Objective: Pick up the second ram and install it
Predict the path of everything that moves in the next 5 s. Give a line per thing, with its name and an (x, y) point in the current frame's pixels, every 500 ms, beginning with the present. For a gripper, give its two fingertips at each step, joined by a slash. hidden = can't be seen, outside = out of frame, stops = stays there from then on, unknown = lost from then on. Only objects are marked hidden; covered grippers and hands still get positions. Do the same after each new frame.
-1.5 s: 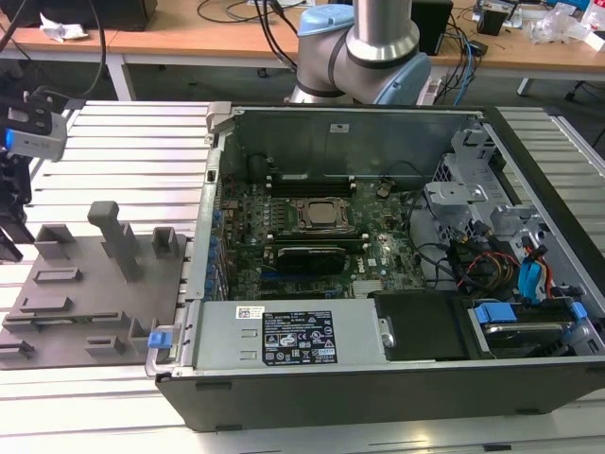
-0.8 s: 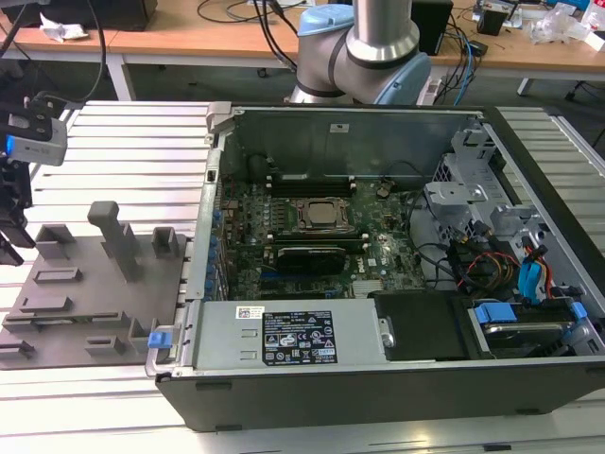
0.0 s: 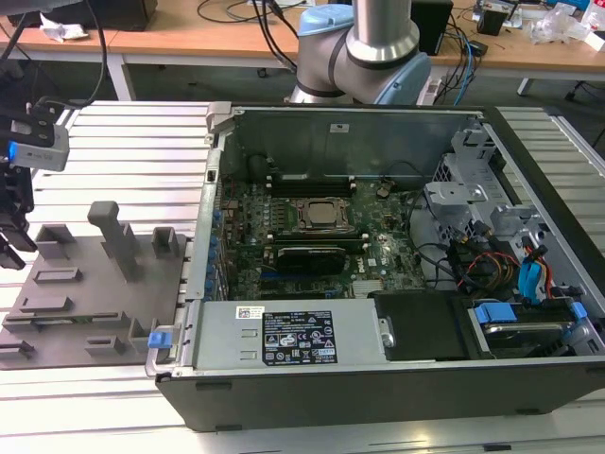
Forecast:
black robot gripper: (35, 249)/(23, 267) (36, 250)/(24, 268) (37, 252)/(25, 270) (38, 254)/(26, 272) (39, 256)/(27, 274) (41, 258)/(29, 276) (43, 261)/(31, 279) (48, 264)/(36, 282) (52, 267)/(41, 285) (57, 270)/(45, 288) (61, 271)/(50, 289)

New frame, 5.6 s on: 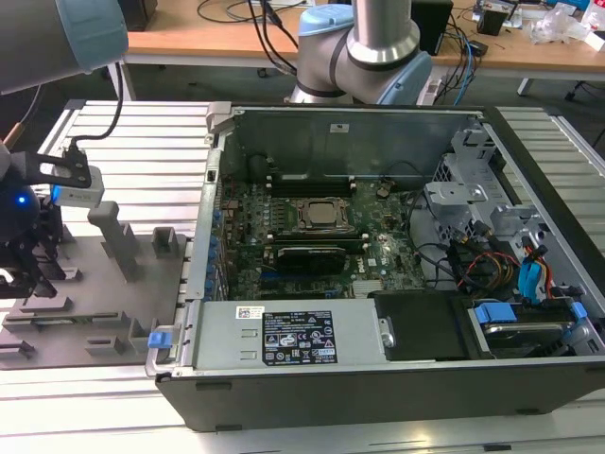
black robot gripper: (64, 277)/(53, 295) (66, 281)/(55, 299) (68, 285)/(58, 303) (72, 292)/(62, 310) (75, 298)/(65, 317) (78, 305)/(69, 324) (80, 311)/(72, 329) (79, 313)/(73, 326) stops

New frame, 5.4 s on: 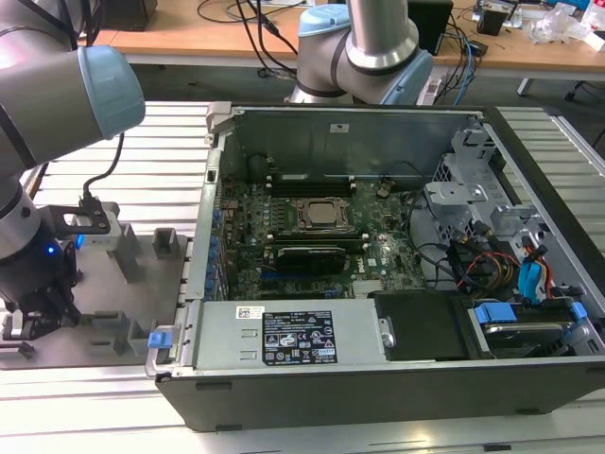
green RAM stick: (62, 321) (61, 319) (60, 317) (58, 316) (57, 315) (56, 314) (55, 313) (53, 310) (51, 307) (49, 305) (46, 301)
black robot gripper: (78, 318)/(75, 323) (76, 316)/(73, 320) (74, 314)/(72, 318) (73, 312)/(71, 317) (72, 311)/(70, 316) (71, 310)/(69, 315) (70, 309)/(68, 313) (68, 307)/(66, 311) (66, 304)/(64, 309) (64, 302)/(62, 307) (61, 298)/(59, 303)

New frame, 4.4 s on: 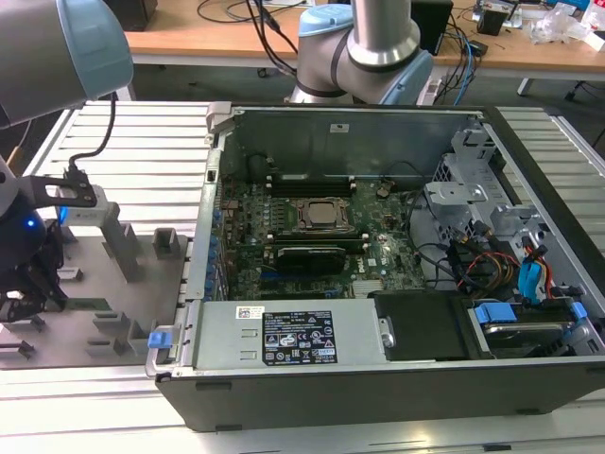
green RAM stick: (49, 305) (47, 302) (44, 298) (41, 295) (39, 291) (36, 288) (32, 283) (29, 279) (26, 275) (23, 272) (20, 268)
black robot gripper: (64, 303)/(62, 307) (61, 299)/(59, 304) (58, 295)/(56, 300) (55, 291)/(53, 296) (52, 287)/(50, 292) (49, 284)/(47, 288) (45, 279)/(43, 284) (42, 275)/(41, 280) (39, 271)/(37, 277) (37, 268)/(34, 273) (34, 264)/(31, 270)

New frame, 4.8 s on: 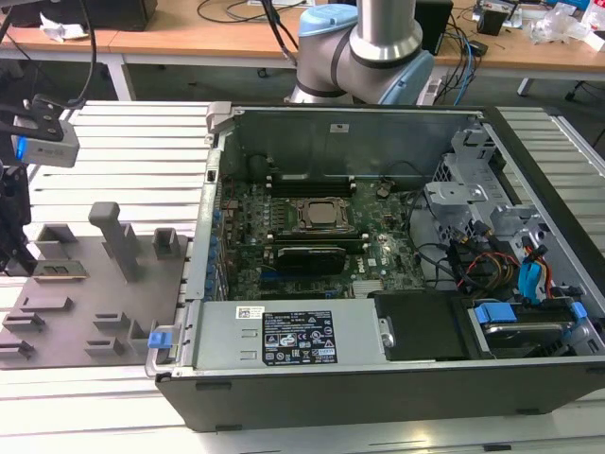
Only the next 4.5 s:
green RAM stick: (22, 270) (18, 265) (15, 261) (12, 257) (10, 253) (7, 249) (6, 240) (5, 229) (3, 215) (1, 201)
black robot gripper: (35, 266)/(32, 271) (31, 262)/(29, 267) (28, 257)/(25, 263) (24, 253)/(22, 259) (21, 250)/(19, 255) (17, 245)/(15, 251) (17, 236)/(16, 242) (17, 225)/(15, 231) (13, 211)/(11, 217) (9, 197)/(7, 202)

